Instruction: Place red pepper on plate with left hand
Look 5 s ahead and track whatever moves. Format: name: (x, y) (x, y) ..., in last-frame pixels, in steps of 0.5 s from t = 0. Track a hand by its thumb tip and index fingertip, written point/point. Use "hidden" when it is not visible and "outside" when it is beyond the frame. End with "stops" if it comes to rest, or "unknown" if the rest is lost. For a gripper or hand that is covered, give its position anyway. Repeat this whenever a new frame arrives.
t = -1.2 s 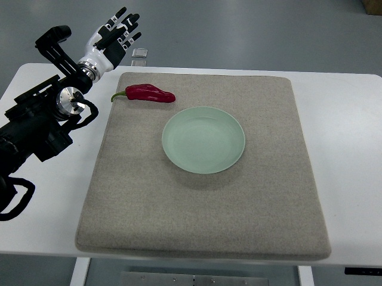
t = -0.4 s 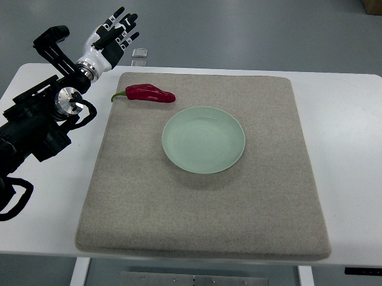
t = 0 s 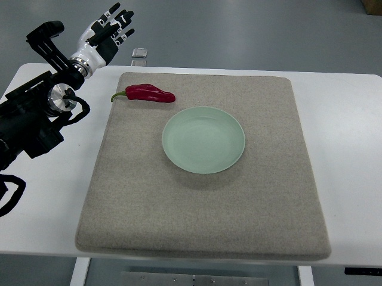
red pepper: (147, 94) (147, 94) (147, 94) (147, 94) (147, 94) (147, 94) (147, 95) (148, 94) (155, 94) (192, 107) (207, 120)
black and white robot hand: (132, 12)/(119, 4) (146, 28)/(134, 9) (149, 53)/(145, 29) (147, 79)/(151, 51) (147, 95)/(156, 67) (148, 97)/(157, 75) (150, 99)/(159, 82) (152, 99)/(160, 86) (159, 97)/(166, 86) (193, 111)/(202, 101) (207, 124)/(217, 115)

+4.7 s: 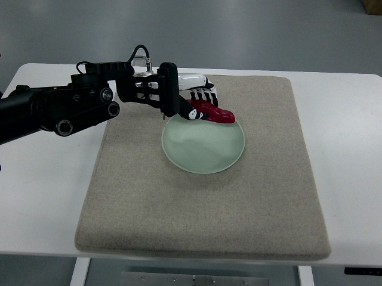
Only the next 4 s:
red pepper: (207, 111) (206, 123) (204, 126) stops
black and white robot hand: (207, 116)/(217, 106) (206, 127)/(218, 115) (195, 122)/(214, 96) (169, 79)/(177, 51) (152, 44)/(143, 22) (141, 23)/(122, 8) (139, 25)/(123, 16) stops

